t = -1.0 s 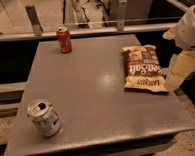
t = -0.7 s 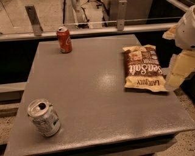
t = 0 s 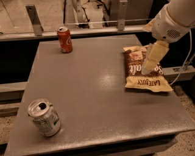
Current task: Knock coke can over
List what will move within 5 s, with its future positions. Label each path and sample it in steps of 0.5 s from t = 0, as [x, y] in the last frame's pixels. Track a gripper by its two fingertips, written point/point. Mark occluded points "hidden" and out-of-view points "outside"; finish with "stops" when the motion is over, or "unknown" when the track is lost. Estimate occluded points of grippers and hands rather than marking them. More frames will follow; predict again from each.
red coke can: [65, 40] [65, 40] [64, 40] [64, 40] [65, 40] [64, 40] [64, 40] [64, 40] [64, 40] [65, 39] [69, 38]
robot gripper: [145, 73]/[143, 30] [126, 61]/[127, 23] [115, 57]/[118, 20] [103, 55]/[110, 21] [91, 53]/[102, 22] [80, 51]/[93, 24] [69, 48]/[85, 25] [63, 47]/[76, 28] [58, 44]/[67, 32] [58, 42]/[63, 34] [62, 41]/[67, 33]

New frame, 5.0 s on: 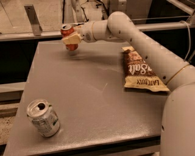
red coke can: [69, 38] [77, 40] [84, 43] [90, 47] [92, 54] [90, 59] [88, 62] [84, 65] [78, 73] stops
robot gripper: [62, 41]/[67, 33] [71, 45]/[75, 36] [80, 49]/[82, 38] [87, 54]/[88, 42] [91, 61]/[89, 48] [89, 68]/[88, 54] [87, 71]/[85, 56] [86, 74]/[82, 52] [89, 83]/[80, 41] [93, 81]/[86, 38] [103, 76]/[101, 33]

